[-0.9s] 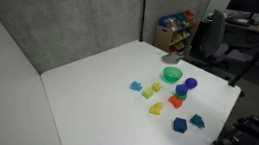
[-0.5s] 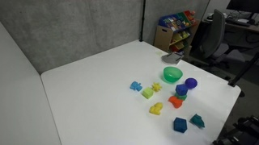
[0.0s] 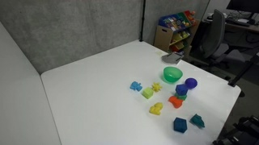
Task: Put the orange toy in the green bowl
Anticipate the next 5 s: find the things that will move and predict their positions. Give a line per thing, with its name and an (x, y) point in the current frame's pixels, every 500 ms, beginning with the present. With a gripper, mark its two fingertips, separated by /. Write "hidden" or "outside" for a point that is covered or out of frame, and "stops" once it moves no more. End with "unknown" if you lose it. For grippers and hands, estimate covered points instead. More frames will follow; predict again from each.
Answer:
orange toy: (176, 102) (176, 102) (176, 102) (176, 102) (176, 102) (176, 102) (176, 102) (176, 102) (174, 102) (171, 94) (172, 83)
gripper: outside/(254, 62) (237, 61)/(225, 64) (211, 71)/(200, 73) (200, 83)/(188, 86) (197, 90)/(185, 93) (196, 92)/(184, 95) (187, 96)/(175, 100) (184, 99)/(173, 103) (180, 102)/(172, 105) (172, 96)/(167, 97) (172, 84)/(168, 84)

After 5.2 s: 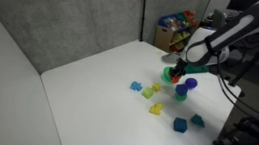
orange toy: (174, 78) (175, 75) (176, 72) (174, 75) (174, 79) (175, 83) (175, 85) stops
green bowl: (173, 75) (173, 75) (173, 75) (173, 76) (173, 78) (174, 81) stops
gripper: (175, 79)/(171, 80) (180, 73)/(176, 73) (178, 73)/(174, 73) (175, 77)/(171, 77) (175, 81)/(171, 82) (177, 84)/(173, 85) (181, 77)/(171, 79) (181, 69)/(170, 70) (191, 62)/(180, 64) (212, 50)/(200, 54) (236, 32)/(223, 36)

